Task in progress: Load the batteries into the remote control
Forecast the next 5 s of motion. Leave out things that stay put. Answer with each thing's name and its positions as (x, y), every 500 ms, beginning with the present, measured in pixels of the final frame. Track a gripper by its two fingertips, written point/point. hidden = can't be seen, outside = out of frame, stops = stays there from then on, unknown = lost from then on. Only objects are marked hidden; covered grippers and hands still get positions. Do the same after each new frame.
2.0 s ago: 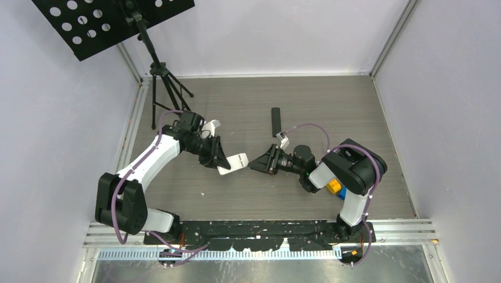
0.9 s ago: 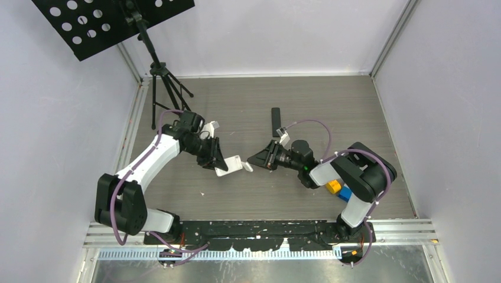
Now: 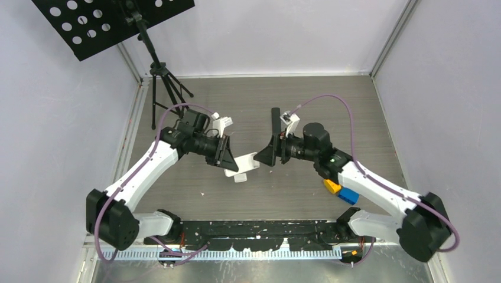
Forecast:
white remote control: (241, 164) (244, 162) (246, 150) (245, 131) (245, 131) (243, 139) (242, 145) (243, 147) (243, 149) (244, 148) (245, 144)
robot's left gripper: (235, 168)/(238, 168) (239, 164)/(240, 166) (239, 160)/(239, 165) (244, 132)/(244, 136) (247, 130)/(247, 130) (241, 139)/(243, 140) (241, 148)/(243, 150) (242, 148)/(243, 150) (242, 148)/(244, 150) (242, 148)/(244, 150) (245, 144)/(246, 145)
robot's right gripper: (255, 156)/(265, 151) (260, 162)/(265, 153) (258, 150)/(258, 149) (263, 130)/(263, 129) (259, 129)/(259, 129) (269, 133)/(278, 134) (293, 146)/(308, 150) (296, 152)/(301, 153) (294, 151)/(299, 151) (295, 151)/(296, 151) (290, 133)/(292, 133)

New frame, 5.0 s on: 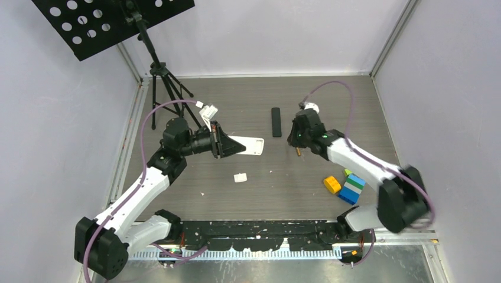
white remote control: (244, 145) (247, 131) (247, 123) stops
small black and copper battery: hidden (275, 120) (261, 118) (261, 116) hidden hidden hidden hidden hidden hidden hidden
robot's left gripper: (244, 145)/(245, 146) (248, 129)/(249, 129) (248, 124)/(248, 123) stops
robot's right gripper: (290, 139)/(292, 140) (271, 122)/(272, 122) (262, 116)/(264, 116) (260, 113)/(262, 113) (257, 118)/(261, 116) (261, 113)/(263, 113) (259, 108)/(262, 108) (255, 109)/(260, 108) (257, 112)/(260, 111) (257, 112)/(262, 111) (258, 112)/(274, 111)

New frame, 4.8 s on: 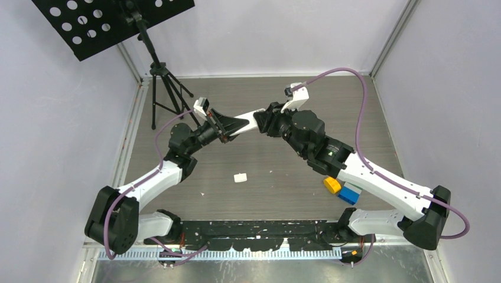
white remote control: (248, 121) (247, 120) (246, 121) (245, 122) (245, 121) (248, 121) (249, 120) (247, 119) (245, 118) (246, 127) (247, 137)
small black and copper battery: hidden (258, 113) hidden hidden hidden (259, 116) (261, 116) (259, 115) (257, 114) (258, 124) (259, 136)
robot's left gripper: (248, 122)/(248, 120) (247, 121)/(246, 119) (246, 121)/(246, 120) (247, 123)/(246, 122) (246, 122)/(246, 121) (247, 122)/(246, 121) (248, 122)/(247, 121) (247, 121)/(246, 120) (246, 119)/(245, 119) (251, 133)/(251, 133) (247, 143)/(248, 145)
robot's right gripper: (256, 113)/(265, 111) (264, 112)/(278, 118) (254, 109)/(262, 119) (251, 105)/(257, 113) (254, 107)/(255, 109) (258, 101)/(263, 109) (266, 113)/(269, 115) (261, 116)/(264, 116) (258, 115)/(261, 115) (263, 128)/(272, 127) (281, 125)/(294, 127)

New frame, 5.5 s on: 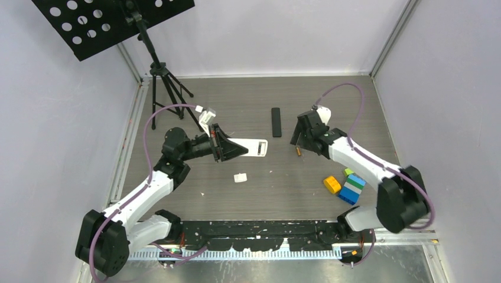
small orange battery: (298, 151) (298, 151) (296, 153) (292, 156) (291, 161) (290, 166) hidden (287, 161) stops
robot's right gripper: (296, 140)/(312, 145) (292, 149)/(305, 151) (286, 147)/(296, 147) (278, 151)/(287, 151) (277, 157)/(286, 157) (272, 160)/(283, 162) (279, 166)/(290, 174) (288, 156)/(296, 164) (288, 158)/(292, 161) (288, 160)/(290, 160) (287, 156)/(287, 156)

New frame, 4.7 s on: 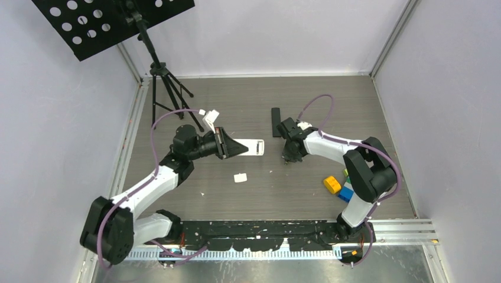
white remote control: (247, 147) (254, 152) (257, 154) (258, 154) (258, 152) (259, 145) (258, 138) stops
small black and copper battery: (258, 147) (265, 154) (268, 156) (268, 156) (268, 156) hidden (270, 134) stops
small orange battery: (286, 161) (280, 160) (272, 157) (271, 157) (271, 157) hidden (272, 134) stops
robot's left gripper: (246, 147)/(247, 148) (255, 156)/(257, 155) (258, 154)/(260, 153) (259, 155)/(260, 153) (259, 155)/(261, 153) (261, 146)/(262, 144) (259, 138)/(259, 135) stops
robot's right gripper: (288, 160)/(289, 160) (281, 153)/(282, 153) (274, 159)/(274, 159) (272, 157)/(274, 158) (269, 157)/(278, 159) (266, 146)/(278, 155) (272, 132)/(277, 143) (274, 132)/(276, 141) (272, 131)/(273, 137) (271, 132)/(271, 136) (271, 132)/(275, 144)

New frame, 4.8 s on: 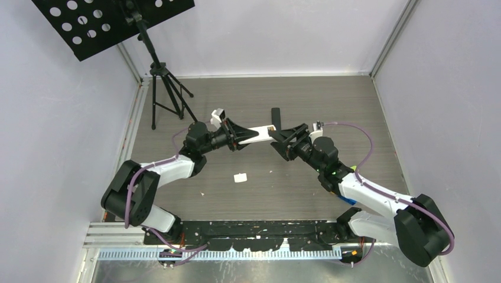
white remote control: (258, 134) (259, 138) (258, 140) (247, 143) (218, 153) (197, 160) (193, 159) (193, 159) (201, 152) (220, 144) (228, 138)
white battery cover: (240, 177) (240, 177) (240, 177) (240, 177) (240, 177) (240, 177) hidden hidden (251, 162) (246, 137) (242, 133)
small black and copper battery: (269, 132) (271, 138) (269, 141) (259, 145) (229, 154) (207, 162) (202, 161) (201, 160) (210, 153) (231, 143) (241, 138)
small orange battery: (272, 132) (273, 138) (272, 142) (261, 145) (231, 155) (208, 162) (203, 161) (203, 160) (213, 153) (234, 143) (243, 138)
robot's left gripper: (259, 136)/(258, 133) (259, 138)/(259, 137) (257, 142)/(258, 141) (251, 144)/(252, 143) (219, 154)/(222, 154) (197, 162)/(201, 161) (193, 160)/(197, 159) (193, 160)/(196, 158) (200, 153)/(203, 152) (221, 144)/(223, 142) (228, 138)/(228, 137)
robot's right gripper: (270, 132)/(272, 142) (271, 137)/(275, 144) (271, 143)/(272, 143) (270, 142)/(279, 145) (256, 161)/(267, 164) (236, 177)/(244, 169) (238, 188)/(243, 178) (240, 181)/(241, 179) (245, 166)/(245, 166) (247, 130)/(247, 130) (242, 131)/(242, 131)

